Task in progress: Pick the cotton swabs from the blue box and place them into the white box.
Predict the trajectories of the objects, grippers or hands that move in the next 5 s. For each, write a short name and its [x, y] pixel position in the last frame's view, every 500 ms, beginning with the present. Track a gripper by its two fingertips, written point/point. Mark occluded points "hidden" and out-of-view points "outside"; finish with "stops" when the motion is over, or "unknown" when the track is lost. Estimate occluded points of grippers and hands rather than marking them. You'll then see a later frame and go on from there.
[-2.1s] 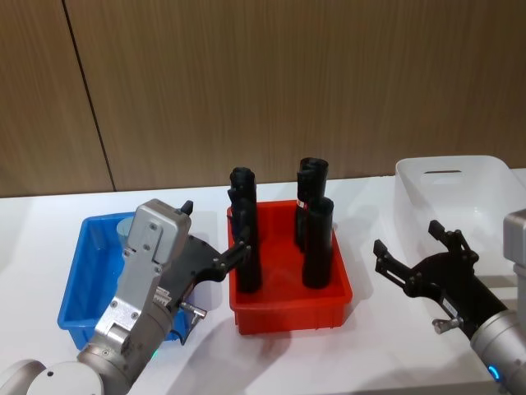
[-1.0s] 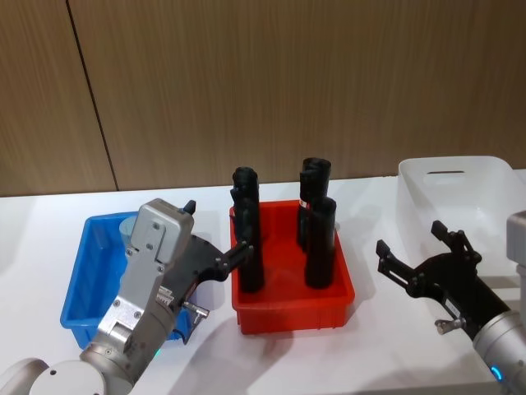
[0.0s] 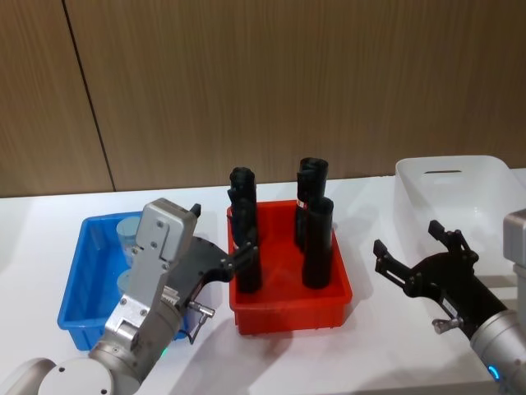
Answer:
cotton swab jar with blue lid: [136, 290] hidden hidden [136, 290] [136, 290] [136, 290] [136, 290] [136, 290] [141, 286] [146, 282] [155, 261]
robot's left gripper: [197, 213]/[250, 236] [170, 224]/[223, 240] [130, 237]/[183, 245] [112, 251]/[164, 253] [105, 267]/[155, 265] [102, 278]/[151, 276] [101, 283]/[150, 282] [105, 286]/[153, 287] [114, 285]/[155, 287] [128, 272]/[159, 275] [138, 248]/[170, 254]

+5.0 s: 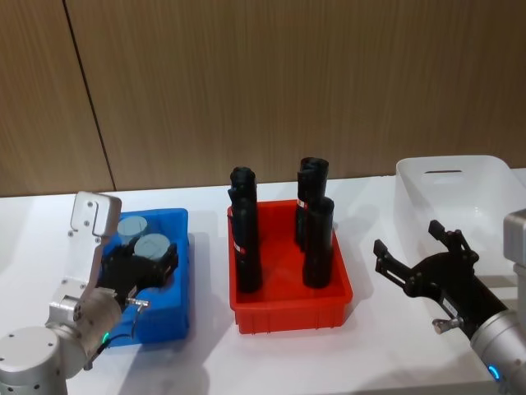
cotton swab jar with blue lid: [155, 261] [177, 228] [211, 204] [254, 189] [291, 176] [311, 167] [314, 165] stops
robot's left gripper: [138, 248]/[170, 254] [160, 209]/[192, 220] [194, 181]/[224, 197] [239, 164]/[266, 183] [284, 146]/[307, 166] [300, 138]/[322, 158] [305, 136]/[326, 156] stops
robot's right gripper: [378, 243]/[431, 224] [378, 243]/[431, 224] [378, 243]/[431, 224] [378, 243]/[431, 224] [378, 243]/[431, 224] [373, 242]/[425, 221] [350, 234]/[400, 205] [334, 216]/[381, 183] [320, 206]/[366, 171] [308, 211]/[351, 174] [298, 210]/[340, 172]

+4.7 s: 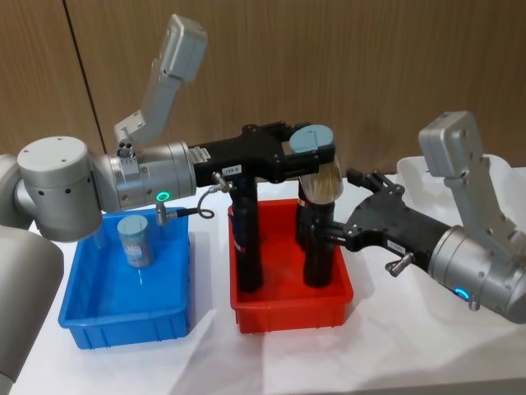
cotton swab jar with blue lid: [316, 164] [315, 164] [315, 165] [315, 164] [317, 162] [328, 161] [348, 163] [389, 166] [449, 171] [475, 207] [489, 242]
robot's right gripper: [304, 212]/[347, 174] [295, 208]/[337, 170] [291, 203]/[333, 167] [297, 195]/[328, 169] [303, 189]/[329, 168] [303, 188]/[330, 167] [316, 188]/[343, 169] [369, 189]/[397, 174] [434, 189]/[464, 178] [470, 202]/[509, 192] [478, 203]/outside

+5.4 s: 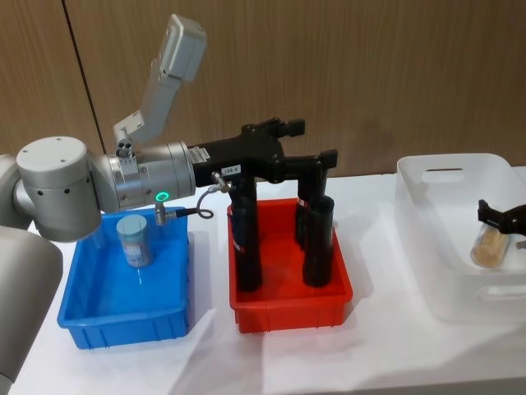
robot's left gripper: [301, 130]/[332, 161] [301, 130]/[332, 161] [301, 130]/[332, 161] [301, 130]/[332, 161] [288, 143]/[322, 174] [266, 162]/[304, 192] [243, 178]/[287, 208] [222, 191]/[269, 220] [199, 205]/[250, 231] [190, 210]/[243, 235] [189, 210]/[243, 234]
robot's right gripper: [482, 202]/outside [483, 202]/outside [483, 198]/outside [485, 186]/outside [464, 196]/[515, 181] [423, 217]/[474, 200] [389, 236]/[441, 218] [378, 243]/[431, 224] [378, 243]/[431, 224] [378, 243]/[431, 224] [368, 242]/[418, 221]

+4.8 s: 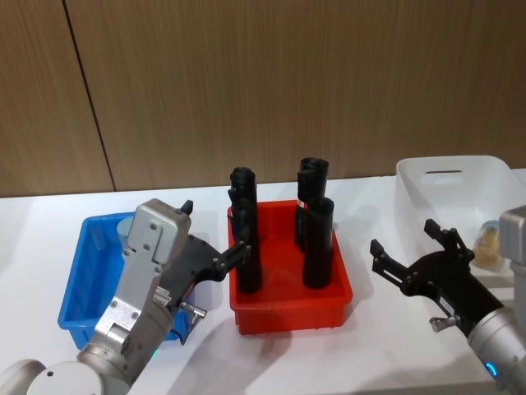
black roll of garbage bags: [318, 243] [318, 243] [318, 243] [318, 243] [318, 243] [318, 243] [319, 242] [318, 242] [316, 242] [306, 244] [318, 210]
robot's right gripper: [374, 243]/[426, 223] [354, 241]/[401, 219] [338, 234]/[381, 213] [330, 229]/[370, 209] [319, 226]/[356, 207] [314, 219]/[350, 201] [313, 214]/[348, 197] [305, 216]/[339, 199] [293, 218]/[319, 202] [291, 211]/[309, 200] [305, 176]/[322, 166]

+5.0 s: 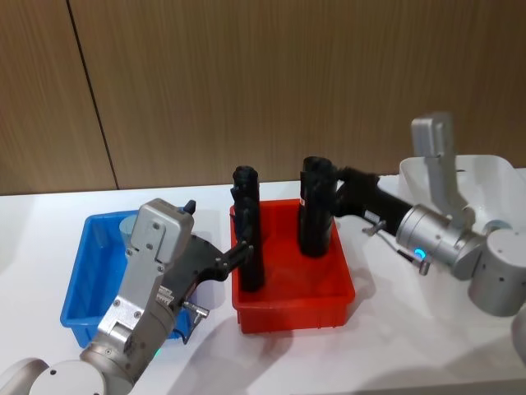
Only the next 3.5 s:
black roll of garbage bags: [318, 210] [356, 163] [418, 133] [472, 142] [487, 200] [465, 265] [459, 264] [453, 263]
robot's right gripper: [305, 176]/[322, 166] [355, 123]/[371, 116] [416, 93]/[434, 87] [473, 98]/[493, 94] [498, 120]/[522, 116] [493, 129]/outside [491, 131]/outside [492, 131]/outside

